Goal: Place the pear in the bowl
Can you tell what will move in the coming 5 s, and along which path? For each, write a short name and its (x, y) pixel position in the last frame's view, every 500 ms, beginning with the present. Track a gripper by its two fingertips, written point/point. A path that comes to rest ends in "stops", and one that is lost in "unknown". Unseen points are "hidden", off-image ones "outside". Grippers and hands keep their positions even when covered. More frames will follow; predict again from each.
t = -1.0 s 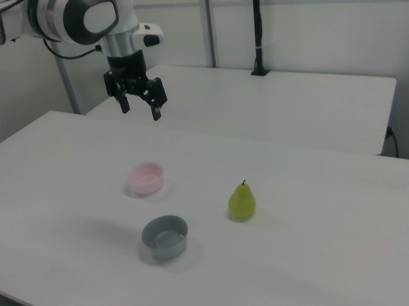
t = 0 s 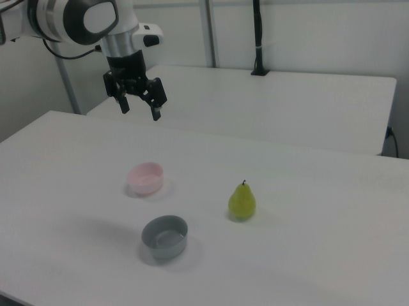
green pear: (242, 201) (242, 201) (242, 201) (242, 201) (242, 201) (242, 201) (243, 201) (236, 195) (212, 176) (182, 152) (149, 130)
gripper: (157, 119)/(128, 113) (172, 119)/(139, 119) (221, 137)/(190, 137) (247, 170)/(217, 167) (257, 194)/(229, 188) (258, 200)/(230, 194) (257, 204)/(233, 199) (256, 204)/(236, 199) (237, 190)/(217, 186) (198, 153)/(178, 150) (151, 130)/(132, 127)

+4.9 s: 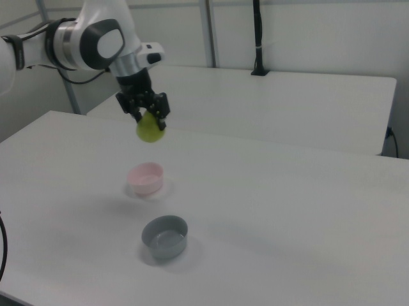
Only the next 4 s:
green pear: (150, 126) (147, 142) (145, 159) (144, 170) (145, 173) stops
gripper: (162, 129)/(143, 126) (146, 147)/(129, 145) (151, 162)/(135, 160) (154, 172)/(139, 171) (156, 174)/(139, 172) (158, 168)/(138, 166) (159, 145)/(138, 143) (142, 122)/(121, 116) (148, 121)/(121, 113)

